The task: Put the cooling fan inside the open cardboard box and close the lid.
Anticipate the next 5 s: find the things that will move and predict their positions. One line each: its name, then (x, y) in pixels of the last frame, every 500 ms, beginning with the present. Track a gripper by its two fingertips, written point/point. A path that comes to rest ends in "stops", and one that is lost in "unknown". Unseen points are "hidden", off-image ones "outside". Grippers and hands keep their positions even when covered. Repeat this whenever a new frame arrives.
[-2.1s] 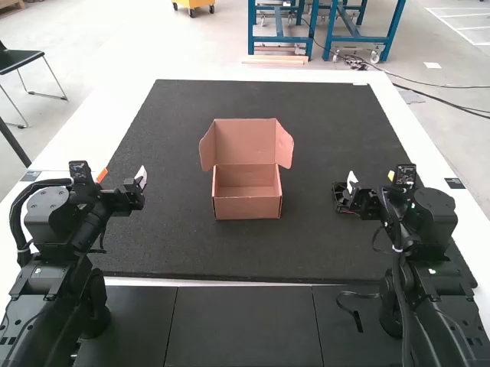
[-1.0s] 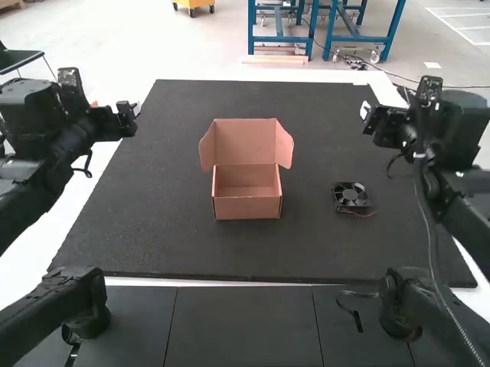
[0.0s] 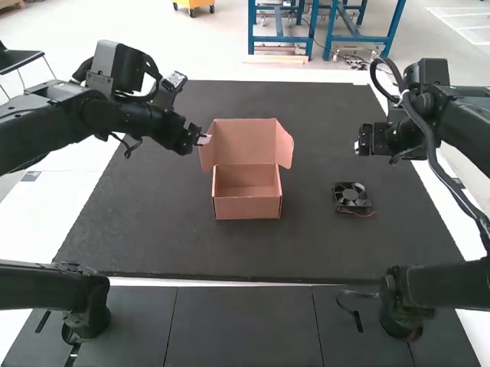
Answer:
robot's left gripper: (179, 124)/(208, 139) (169, 129)/(197, 145) (160, 139)/(189, 156) (158, 142)/(188, 157) (159, 139)/(189, 153) (158, 138)/(189, 151) (158, 136)/(189, 149) (158, 137)/(189, 149) (158, 137)/(189, 149) (157, 130)/(189, 142) (157, 130)/(189, 141)
robot's right gripper: (359, 149)/(395, 149) (368, 165)/(404, 168) (364, 164)/(397, 166) (359, 182)/(391, 185) (371, 189)/(403, 192) (368, 192)/(399, 194) (362, 196)/(393, 198) (361, 196)/(391, 198) (362, 199)/(383, 201) (365, 201)/(370, 202) (365, 201)/(365, 201)

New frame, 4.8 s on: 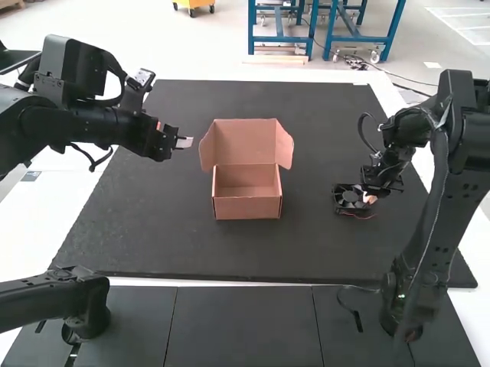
black cooling fan: (351, 199) (348, 196) (344, 177) (307, 189) (273, 203) (261, 209) (245, 203) (242, 197) (243, 186) (247, 174) (251, 175)
robot's right gripper: (365, 201)/(365, 201) (364, 195)/(364, 195) (367, 169)/(367, 169) (332, 189)/(332, 189) (294, 205)/(294, 205) (282, 211)/(282, 211) (265, 204)/(265, 204) (260, 197)/(260, 197) (258, 183)/(258, 183) (268, 175)/(268, 175) (266, 175)/(266, 175)

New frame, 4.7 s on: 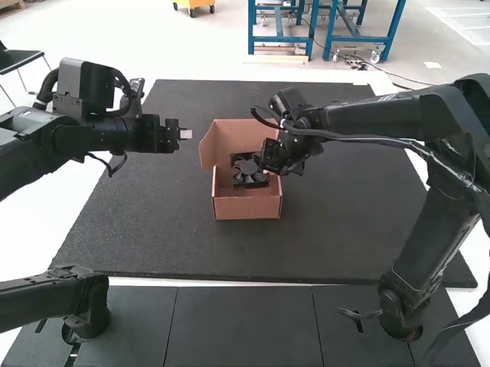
black cooling fan: (250, 170) (251, 179) (253, 188) stops
robot's left gripper: (156, 137)/(188, 135) (155, 136)/(188, 133) (155, 135)/(188, 132) (159, 139)/(191, 136) (151, 135)/(186, 133) (153, 136)/(187, 134) (156, 137)/(189, 135) (160, 143)/(193, 142) (165, 136)/(197, 136) (174, 139)/(206, 140) (177, 139)/(208, 140)
robot's right gripper: (267, 171)/(267, 171) (266, 176)/(267, 177) (252, 174)/(271, 177) (259, 165)/(281, 159) (291, 151)/(314, 144) (289, 146)/(311, 141) (284, 157)/(306, 152) (279, 149)/(300, 144) stops

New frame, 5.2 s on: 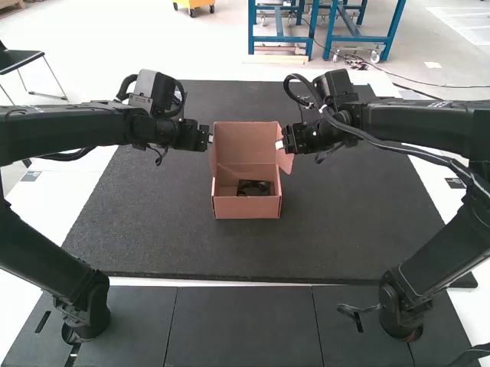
brown cardboard box: (247, 170) (247, 170) (247, 170) (247, 170) (246, 169) (246, 169) (246, 172) (246, 174) (247, 176) (247, 183) (247, 183)
robot's left gripper: (178, 139)/(209, 139) (181, 139)/(211, 139) (181, 139)/(211, 139) (181, 139)/(211, 139) (181, 139)/(212, 139) (181, 142)/(211, 142) (179, 147)/(210, 148) (181, 151)/(211, 152) (181, 157)/(212, 158) (178, 160)/(209, 162) (166, 149)/(198, 148)
robot's right gripper: (279, 147)/(298, 143) (281, 147)/(296, 144) (284, 148)/(292, 146) (286, 147)/(286, 147) (282, 145)/(282, 145) (273, 146)/(273, 146) (273, 154)/(273, 154) (275, 158)/(275, 158) (276, 163)/(276, 163) (280, 178)/(280, 178) (264, 169)/(288, 164)

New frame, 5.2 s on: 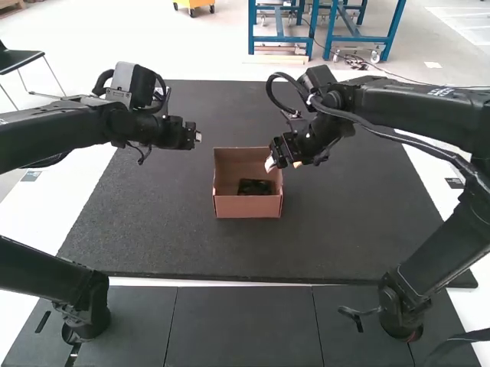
robot's left gripper: (165, 139)/(197, 139) (179, 133)/(210, 133) (194, 136)/(225, 137) (198, 154)/(228, 156) (196, 177)/(225, 180) (198, 187)/(226, 190) (190, 173)/(220, 174) (164, 154)/(197, 153) (135, 139)/(170, 141) (123, 133)/(160, 140) (109, 129)/(148, 140)
robot's right gripper: (269, 169)/(293, 163) (285, 147)/(310, 138) (297, 155)/(323, 145) (299, 157)/(325, 147) (299, 157)/(326, 147) (299, 156)/(327, 147) (302, 153)/(329, 145) (303, 140)/(335, 131) (336, 112)/(373, 111) (361, 134)/(399, 135) (351, 156)/(387, 153)

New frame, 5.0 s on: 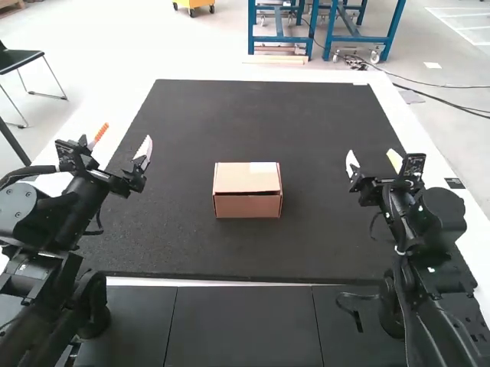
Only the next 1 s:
robot's left gripper: (109, 129)/(148, 140) (125, 165)/(160, 175) (111, 167)/(148, 171)
robot's right gripper: (351, 156)/(387, 153) (350, 171)/(386, 169) (354, 175)/(391, 177)

